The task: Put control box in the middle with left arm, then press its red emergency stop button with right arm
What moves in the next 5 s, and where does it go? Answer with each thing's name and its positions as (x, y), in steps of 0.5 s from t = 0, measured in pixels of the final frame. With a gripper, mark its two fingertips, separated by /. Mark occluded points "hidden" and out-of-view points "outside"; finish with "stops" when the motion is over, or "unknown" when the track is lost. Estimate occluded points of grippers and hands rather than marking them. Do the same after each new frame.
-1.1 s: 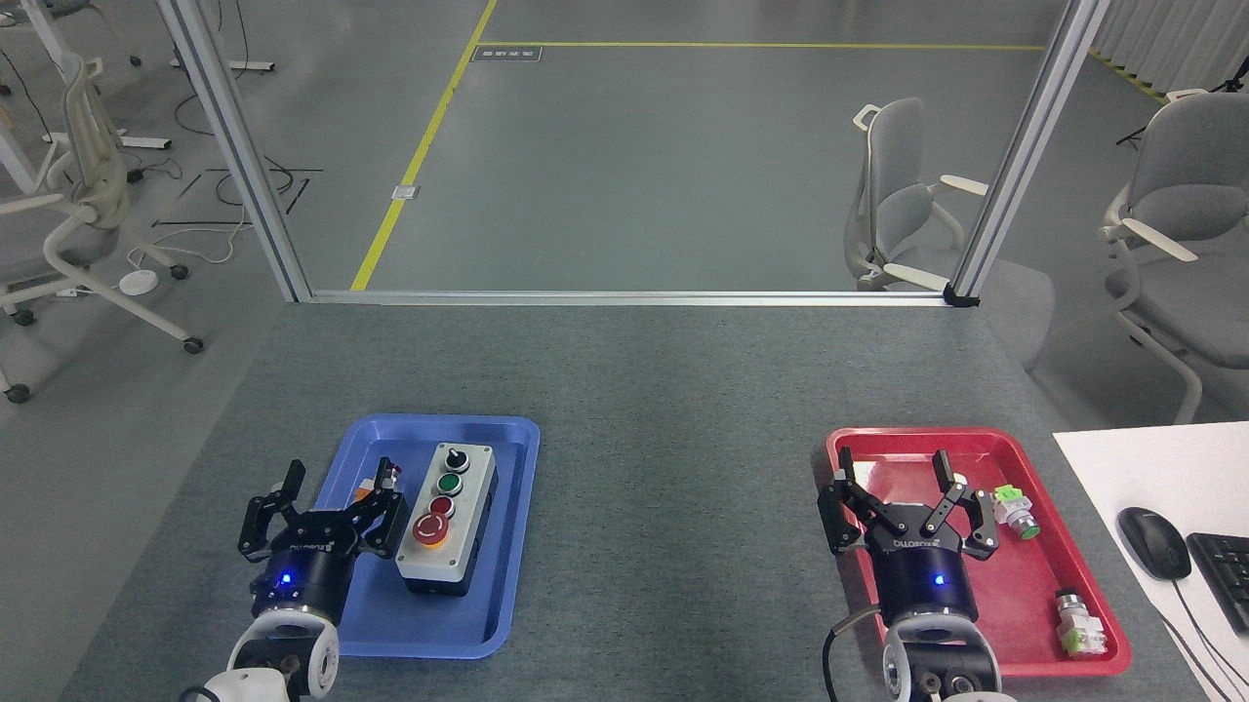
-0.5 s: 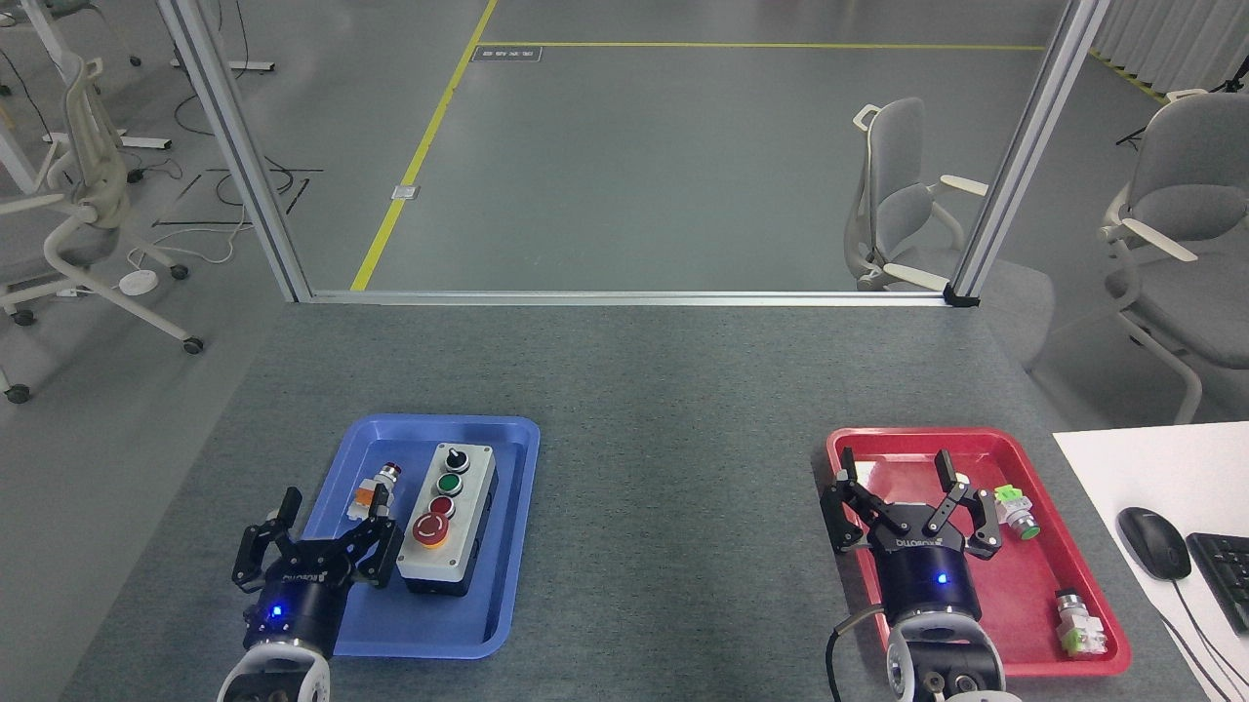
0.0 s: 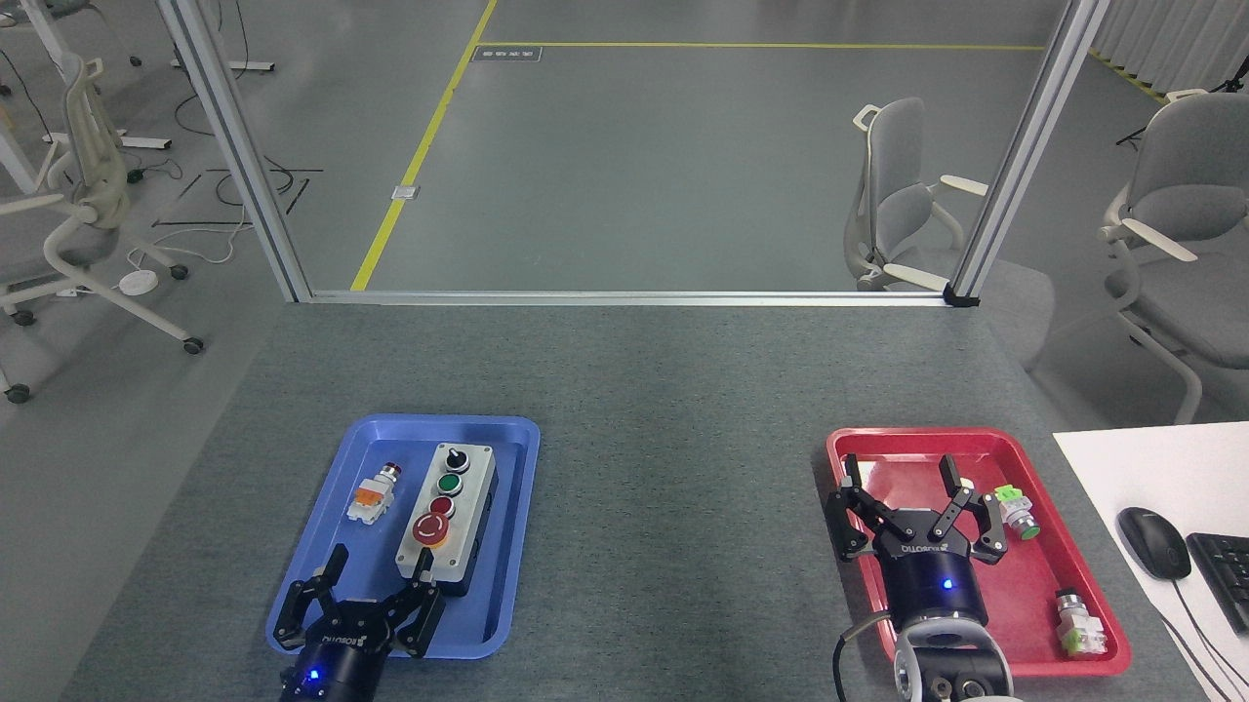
grey control box with buttons: (447, 517) (447, 517) (447, 517) (453, 513) (464, 504) (509, 448) (608, 436) (702, 501) (720, 529) (717, 534) (710, 538)
robot's left gripper: (342, 545)/(419, 546) (380, 560)/(456, 565) (381, 557)/(455, 561) (408, 539)/(480, 542) (450, 516)/(473, 517) (474, 443)/(474, 443) (631, 453)/(631, 453) (703, 519)/(703, 519) (700, 531)/(731, 550) (675, 525)/(739, 563) (634, 538)/(698, 579)
robot's right gripper: (938, 455)/(851, 455) (935, 461)/(849, 462) (929, 478)/(847, 479) (926, 481)/(844, 481) (926, 474)/(844, 475) (924, 475)/(842, 477) (922, 476)/(838, 478) (921, 476)/(838, 478) (919, 476)/(836, 479) (899, 480)/(823, 483) (865, 478)/(804, 483)

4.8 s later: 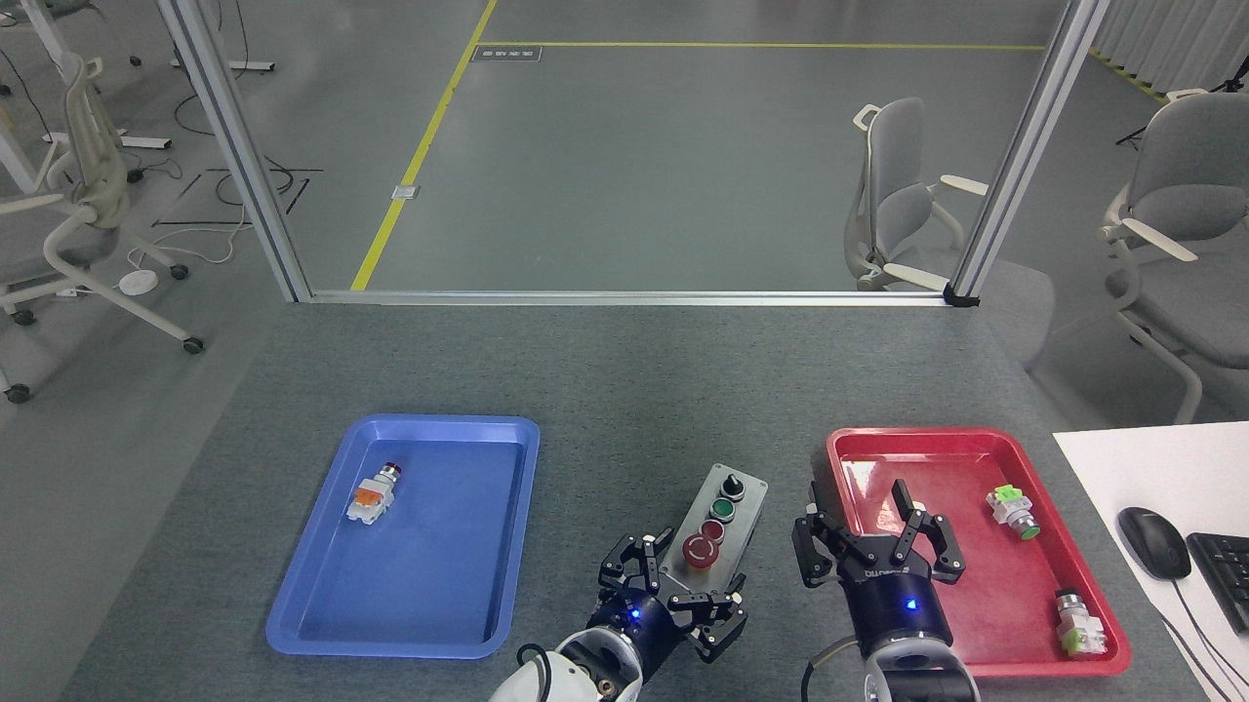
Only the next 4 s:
robot's left gripper: (675, 529)/(740, 569) (544, 550)/(611, 590) (290, 447)/(369, 456) (243, 433)/(325, 421) (237, 436)/(319, 425) (230, 440)/(313, 428) (229, 438)/(313, 427) (242, 454)/(323, 442) (305, 487)/(380, 471)
robot's right gripper: (887, 479)/(817, 482) (824, 487)/(788, 492) (742, 502)/(742, 502) (687, 518)/(687, 518) (681, 545)/(681, 545) (684, 540)/(684, 540) (760, 491)/(702, 501) (871, 487)/(786, 492) (920, 496)/(834, 498)

